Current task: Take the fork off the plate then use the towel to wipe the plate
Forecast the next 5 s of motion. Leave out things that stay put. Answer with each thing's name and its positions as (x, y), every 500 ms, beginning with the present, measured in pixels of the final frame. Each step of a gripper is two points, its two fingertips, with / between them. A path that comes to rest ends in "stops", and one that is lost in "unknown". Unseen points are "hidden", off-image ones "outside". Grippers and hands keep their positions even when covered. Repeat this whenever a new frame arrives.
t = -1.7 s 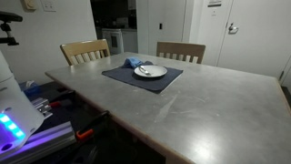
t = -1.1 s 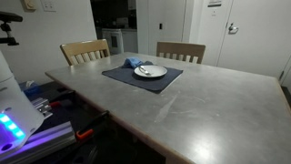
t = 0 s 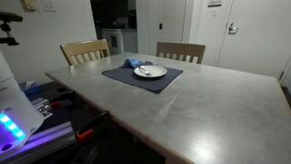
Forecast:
gripper: outside outside outside outside (157, 4)/(133, 6) (156, 16)/(134, 18) (151, 28)/(132, 29) (150, 28)/(131, 29) (152, 31)/(135, 34) (151, 40)/(137, 42) (150, 48)/(137, 50)

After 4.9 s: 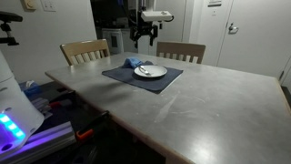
silver fork: (144, 70) (144, 70) (144, 70) (144, 70) (144, 70) (144, 70) (144, 70) (144, 70) (144, 68) (143, 65) (131, 59)
gripper: (151, 46)/(138, 48) (145, 56)/(133, 58) (143, 59)/(131, 60) (142, 61)/(130, 62) (144, 65)/(132, 67) (149, 68)/(138, 70) (147, 71)/(137, 72) (146, 71)/(142, 72) (146, 72)/(145, 72) (145, 67)/(144, 67) (133, 61)/(132, 61)

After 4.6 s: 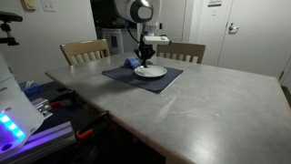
silver fork: (141, 63) (129, 60) (120, 65) (118, 69) (118, 71) (119, 73) stops
gripper: (144, 65)/(143, 66) (131, 62)/(130, 62) (122, 68)/(121, 68) (120, 73)/(119, 74) (120, 74)/(120, 74) (123, 73)/(118, 74) (133, 65)/(124, 67) (140, 59)/(129, 58) (141, 56)/(129, 55) (143, 54)/(132, 53) (145, 50)/(132, 46)

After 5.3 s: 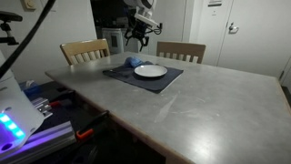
gripper: (140, 52)/(127, 47) (138, 52)/(126, 48) (137, 51)/(124, 48) (138, 53)/(126, 52) (137, 57)/(126, 56) (137, 58)/(126, 57) (137, 59)/(125, 58) (137, 59)/(127, 58) (137, 61)/(127, 60) (134, 63)/(129, 63) (133, 63)/(132, 63)

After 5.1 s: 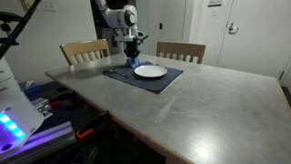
light blue towel: (133, 62) (137, 60) (142, 59) (145, 59) (142, 60) (136, 64) (131, 67) (135, 69) (142, 71) (147, 71) (150, 71)
gripper: (133, 63)/(132, 63) (136, 61)/(135, 61) (143, 57)/(142, 57) (146, 59)/(145, 59) (143, 59)/(142, 59) (136, 63)/(135, 63) (132, 68)/(132, 68) (134, 70)/(134, 70) (141, 73)/(141, 73) (147, 73)/(146, 73) (148, 73)/(148, 73)

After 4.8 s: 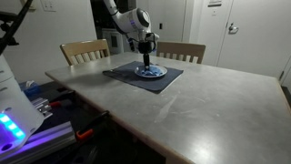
light blue towel: (150, 71) (151, 71) (152, 68) (150, 65) (144, 67) (143, 70) (145, 71) (148, 71) (152, 70) (152, 68) (152, 67)
gripper: (148, 73)/(148, 73) (149, 73)/(149, 73) (152, 69)/(152, 69) (149, 67)/(149, 66) (142, 68)/(142, 68) (140, 73)/(140, 72) (142, 75)/(142, 75) (144, 75)/(145, 75) (153, 72)/(152, 72) (154, 69)/(154, 68) (146, 68)/(146, 67)

